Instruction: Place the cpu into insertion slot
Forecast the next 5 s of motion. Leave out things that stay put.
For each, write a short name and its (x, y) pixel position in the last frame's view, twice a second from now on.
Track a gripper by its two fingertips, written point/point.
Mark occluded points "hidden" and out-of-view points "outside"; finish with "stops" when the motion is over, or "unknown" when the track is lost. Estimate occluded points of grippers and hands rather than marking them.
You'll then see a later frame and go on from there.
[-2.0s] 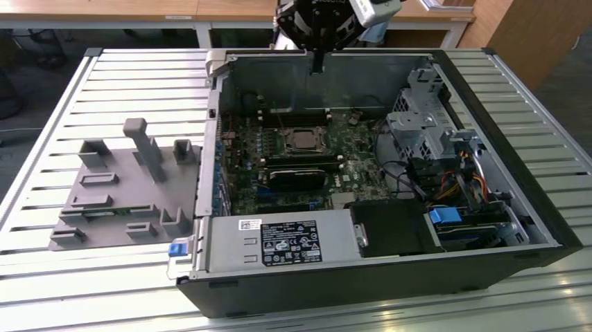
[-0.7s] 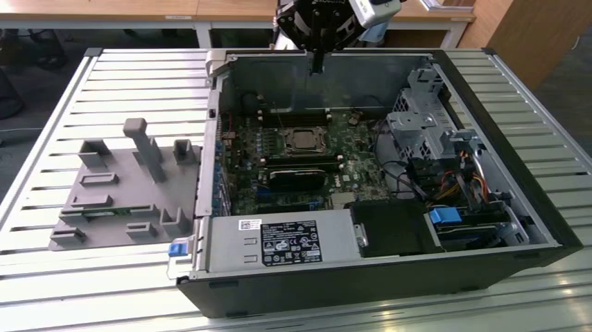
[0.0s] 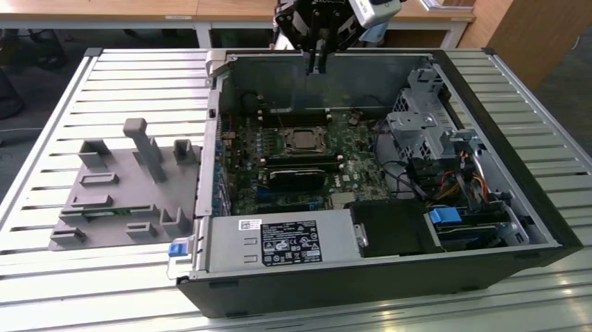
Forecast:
gripper: (317, 80)/(311, 80) (318, 82)/(310, 82) (314, 84)/(314, 84) (313, 87)/(312, 87) (310, 89)/(310, 89) (309, 93)/(309, 93) (307, 95)/(306, 95) (305, 96)/(305, 96) (303, 99)/(302, 99) (300, 101)/(299, 101) (298, 103)/(298, 103)

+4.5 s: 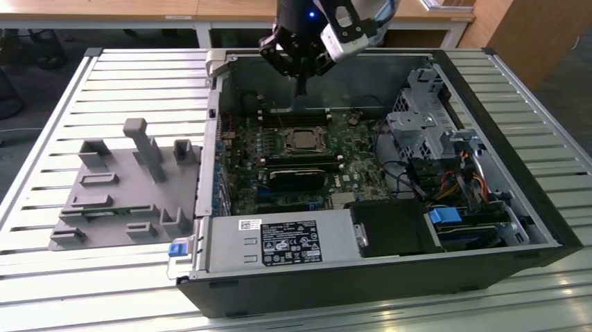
gripper: (300, 101)/(299, 101) (298, 103)/(298, 103) (297, 106)/(296, 107) (296, 108)/(296, 108) (295, 109)/(295, 109) (290, 110)/(290, 110) (288, 111)/(288, 111) (286, 113)/(285, 113) (284, 114)/(284, 114) (279, 115)/(279, 115) (277, 117)/(277, 117)

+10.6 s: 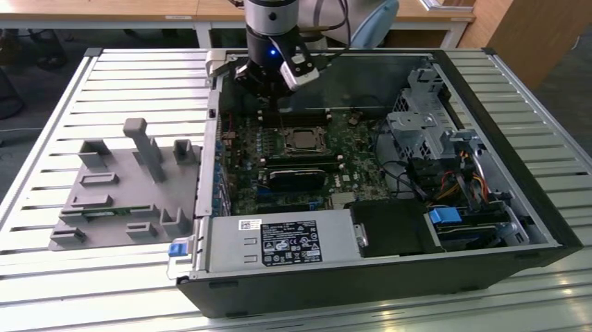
metal CPU socket lever: (281, 117) (284, 117) (286, 117) (288, 118) (289, 118) (291, 119) (292, 119) stops
gripper: (273, 116)/(273, 116) (280, 116)/(279, 116) (287, 116)/(287, 116) (293, 117)/(293, 117) (293, 117)/(293, 117) (293, 118)/(293, 118) (293, 117)/(293, 117) (294, 117)/(294, 117) (296, 118)/(296, 118) (299, 119)/(299, 119) (301, 121)/(301, 121)

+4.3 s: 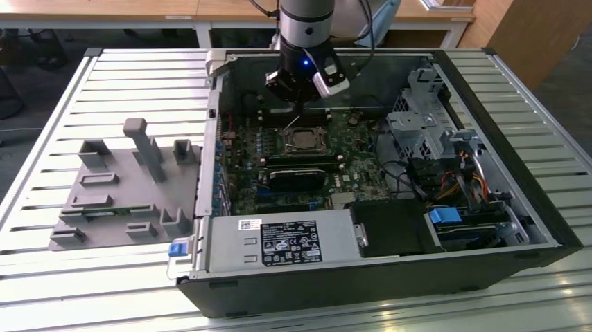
gripper: (298, 118)/(298, 118) (300, 120)/(300, 120) (303, 121)/(303, 121) (306, 122)/(306, 122) (307, 122)/(307, 122) (308, 123)/(308, 123) (308, 125)/(308, 125) stops

